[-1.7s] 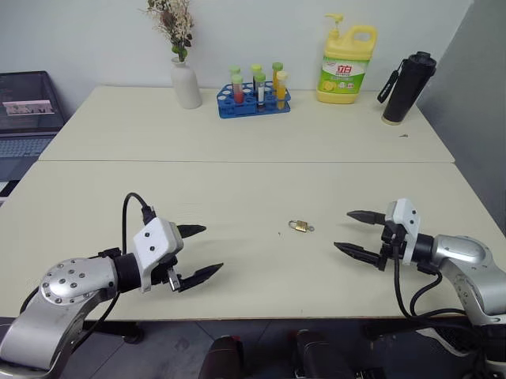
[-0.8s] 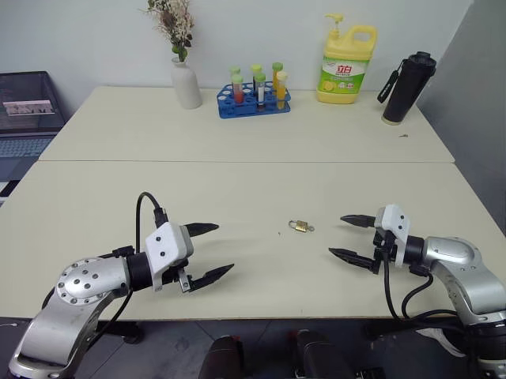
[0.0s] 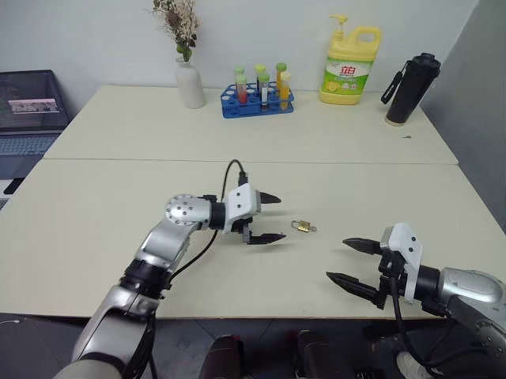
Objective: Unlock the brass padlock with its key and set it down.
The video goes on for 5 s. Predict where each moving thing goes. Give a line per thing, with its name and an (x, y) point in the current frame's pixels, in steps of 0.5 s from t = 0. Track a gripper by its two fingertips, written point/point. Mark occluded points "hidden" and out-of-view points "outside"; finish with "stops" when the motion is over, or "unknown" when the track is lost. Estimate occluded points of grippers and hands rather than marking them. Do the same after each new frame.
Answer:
brass padlock: (300, 226) (300, 226) (300, 226) (299, 229) (293, 230) (281, 226) (268, 222) (264, 221) (266, 222) stops
small silver key: (312, 228) (312, 228) (312, 228) (310, 231) (304, 232) (293, 227) (281, 222) stops
left gripper: (281, 201)/(286, 235) (293, 207)/(296, 239) (305, 213)/(306, 242) (306, 225)/(306, 240) (298, 227)/(298, 237) (286, 220)/(285, 232) (274, 214)/(272, 227) stops
right gripper: (342, 241)/(326, 273) (347, 240)/(328, 270) (352, 240)/(330, 267) (353, 233)/(330, 261) (342, 224)/(320, 253) (316, 217)/(300, 245) (290, 210)/(281, 238) (277, 213)/(273, 230) (274, 220)/(274, 223) stops

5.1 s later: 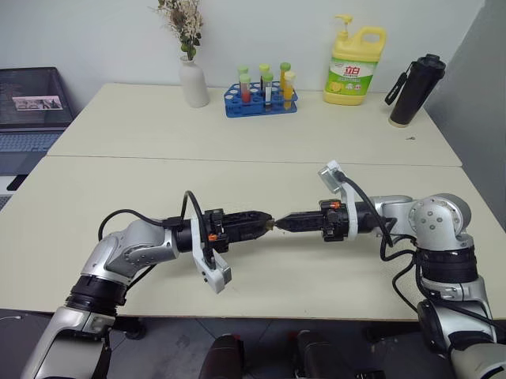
brass padlock: (266, 224) (266, 221) (263, 218) (264, 218) (264, 217) (264, 217) (266, 211) stops
small silver key: (279, 223) (278, 220) (277, 218) (278, 218) (278, 218) (278, 217) (282, 213) (285, 214) stops
left gripper: (272, 216)/(270, 228) (271, 213)/(269, 226) (269, 210)/(267, 223) (271, 210)/(269, 223) (271, 209)/(268, 223) (271, 209)/(267, 225) (256, 188)/(263, 223) (241, 173)/(251, 198) (252, 199)/(254, 204) (259, 213)/(259, 217) (262, 212)/(263, 216)
right gripper: (274, 222)/(274, 225) (274, 220)/(274, 222) (284, 214)/(281, 231) (270, 209)/(264, 231) (268, 213)/(265, 225) (265, 214)/(263, 221) (267, 210)/(265, 216) stops

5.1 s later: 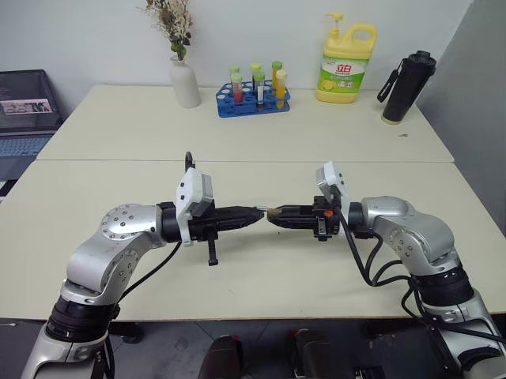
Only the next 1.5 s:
brass padlock: (268, 213) (269, 213) (276, 217) (271, 238)
small silver key: (287, 216) (287, 217) (294, 222) (287, 242)
left gripper: (263, 212)/(264, 215) (262, 208)/(263, 211) (234, 206)/(238, 225) (224, 221)/(226, 254)
right gripper: (269, 212)/(267, 219) (269, 212)/(268, 220) (278, 218)/(276, 225) (273, 240)/(271, 246)

